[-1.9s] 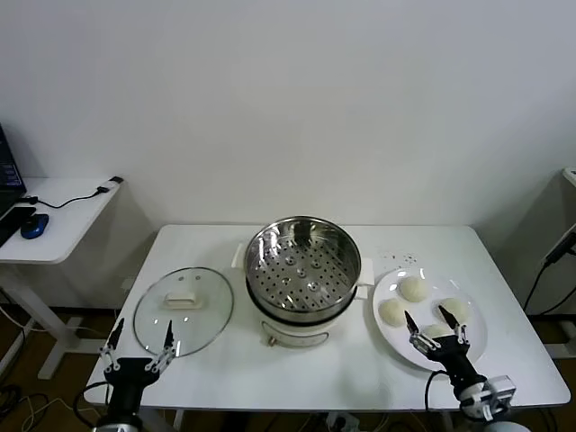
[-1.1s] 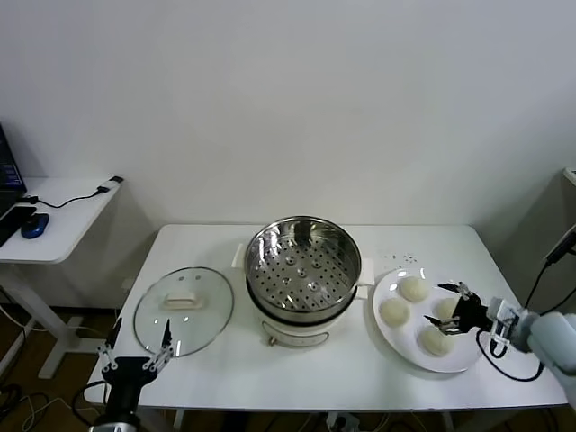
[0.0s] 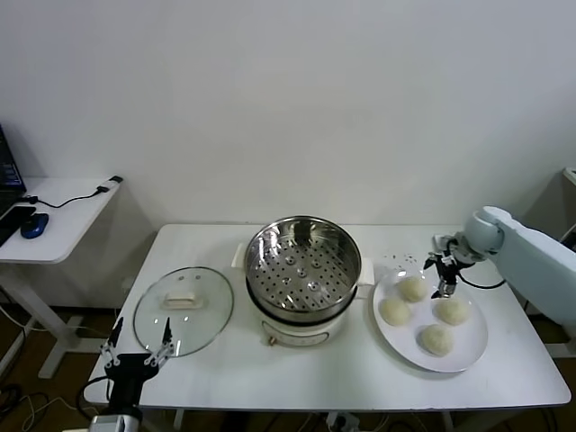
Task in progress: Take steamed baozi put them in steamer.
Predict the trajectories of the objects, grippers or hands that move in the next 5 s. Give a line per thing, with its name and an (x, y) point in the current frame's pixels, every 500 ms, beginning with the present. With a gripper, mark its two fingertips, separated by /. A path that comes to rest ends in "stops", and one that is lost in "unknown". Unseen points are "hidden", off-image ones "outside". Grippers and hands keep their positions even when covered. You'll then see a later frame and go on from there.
white steamed bun: (413, 289) (413, 289) (409, 287) (379, 253) (350, 219) (318, 223) (305, 244) (306, 250) stops
robot's left gripper: (120, 316)/(166, 315) (119, 318)/(165, 317) (119, 320)/(165, 320) (120, 324)/(166, 324) (117, 329)/(164, 329) (114, 333)/(161, 332) (116, 338)/(163, 335) (118, 340)/(164, 337) (116, 342)/(163, 340) (112, 342)/(159, 339) (109, 345)/(157, 341)
robot's right gripper: (421, 272)/(428, 301) (412, 279)/(420, 306) (412, 281)/(417, 299) (399, 244)/(410, 261) (339, 201)/(359, 210) (296, 231)/(318, 233) (296, 248)/(317, 249) (290, 252)/(321, 253) (308, 222)/(340, 232) (369, 212)/(386, 241) (403, 262)/(415, 292)

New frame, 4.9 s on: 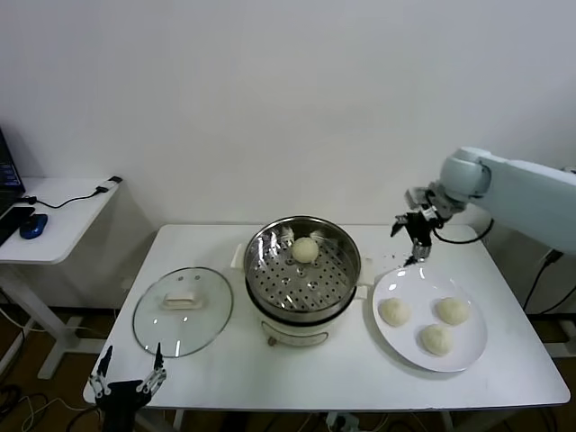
white steamed bun: (394, 311) (394, 311) (393, 311) (392, 311) (397, 286) (373, 215) (307, 226) (284, 255) (278, 274) stops
robot's left gripper: (109, 344)/(157, 340) (111, 349)/(158, 346) (114, 353)/(161, 351) (114, 354)/(161, 352) (118, 353)/(165, 351) (128, 346)/(173, 346) stops
robot's right gripper: (400, 252)/(411, 282) (400, 289)/(410, 319) (393, 300)/(402, 329) (393, 305)/(399, 325) (398, 268)/(402, 288) (361, 205)/(365, 225) (298, 222)/(302, 242) (282, 258)/(286, 278) (280, 263)/(284, 290) (304, 239)/(311, 270) (378, 249)/(390, 281)

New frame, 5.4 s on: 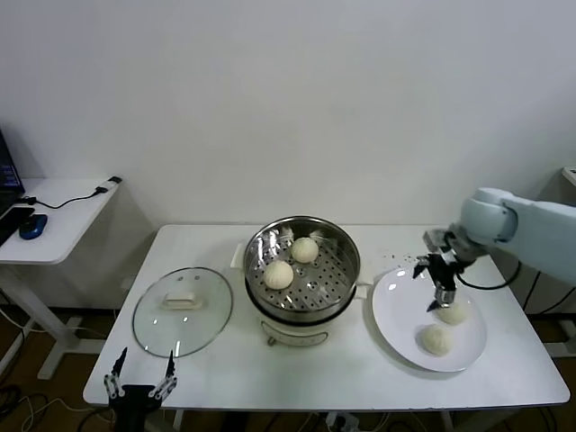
white steamed bun: (437, 339) (437, 339) (436, 338) (432, 333) (414, 294) (374, 238) (325, 260) (310, 282) (305, 297) stops
robot's right gripper: (422, 289)/(435, 322) (435, 321)/(448, 355) (432, 328)/(443, 356) (431, 328)/(440, 351) (410, 283)/(423, 302) (351, 224)/(375, 233) (305, 263)/(330, 263) (294, 300)/(319, 296) (291, 304)/(325, 299) (298, 265)/(334, 269) (363, 230)/(388, 256)

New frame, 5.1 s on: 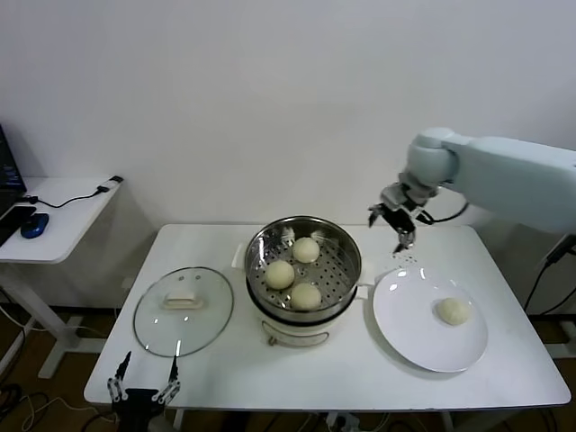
white steamed bun: (453, 311) (453, 311) (453, 311) (452, 310) (448, 302) (421, 264) (364, 227) (332, 241) (327, 260) (328, 271) (329, 271)
robot's left gripper: (129, 350)/(174, 352) (130, 349)/(174, 352) (131, 352)/(175, 355) (131, 354)/(175, 357) (132, 353)/(177, 356) (136, 348)/(180, 351) (145, 340)/(189, 344) stops
robot's right gripper: (381, 233)/(403, 261) (435, 277)/(449, 308) (454, 294)/(465, 325) (450, 299)/(459, 327) (449, 302)/(456, 323) (419, 257)/(424, 277) (357, 212)/(361, 232) (327, 237)/(332, 257) (329, 262)/(334, 282) (329, 257)/(336, 286) (329, 234)/(335, 264)

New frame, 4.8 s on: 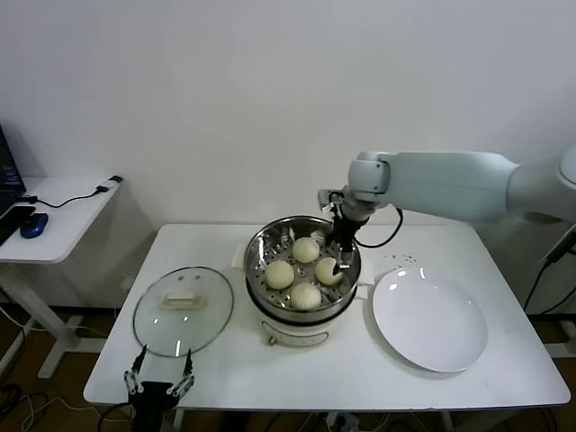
glass lid with white handle: (184, 311) (184, 311) (184, 311) (184, 311) (184, 311) (184, 311) (184, 311) (183, 309) (178, 303) (171, 295) (165, 280)
robot's left gripper: (145, 343)/(188, 347) (136, 340)/(180, 343) (121, 333)/(168, 335) (112, 326)/(160, 332) (133, 305)/(160, 325) (170, 291)/(178, 312) (180, 281)/(182, 302) (179, 270)/(182, 290) (180, 267)/(183, 279) (173, 267)/(173, 269) (145, 252)/(146, 254)
robot's right gripper: (329, 247)/(335, 276) (327, 215)/(330, 247) (328, 189)/(313, 219) (365, 199)/(337, 218) (417, 238)/(385, 247) (449, 259)/(414, 264) (455, 265)/(420, 270) (460, 271)/(424, 275) (462, 275)/(426, 280) (463, 274)/(427, 279) (463, 269)/(427, 274)

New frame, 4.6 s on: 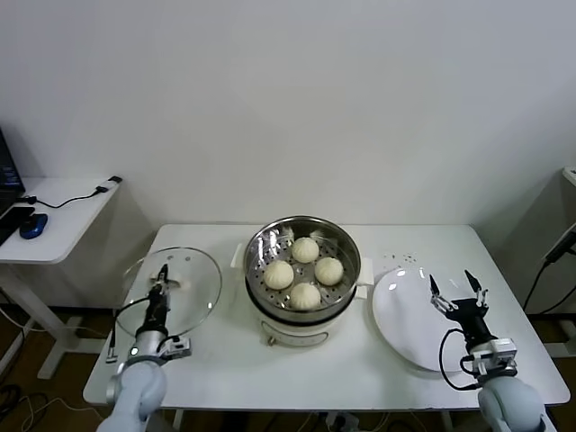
glass lid with white handle: (169, 293) (164, 276) (172, 259) (240, 248) (287, 252) (301, 260) stops
robot's left gripper: (168, 265)/(168, 266) (141, 248)/(142, 250) (164, 223)/(165, 226) (235, 210)/(236, 212) (290, 217)/(290, 220) (301, 226)/(301, 229) (304, 230)/(304, 232) (304, 231)/(304, 233) (297, 229)/(298, 243) (270, 228)/(278, 255) (170, 246)/(201, 267)
robot's right gripper: (463, 273)/(427, 278) (462, 268)/(426, 273) (459, 262)/(423, 268) (470, 263)/(434, 268) (478, 264)/(441, 268) (477, 264)/(441, 269) (477, 265)/(441, 269) (476, 268)/(440, 272) (477, 267)/(441, 271) (479, 265)/(443, 269) (471, 270)/(436, 275)

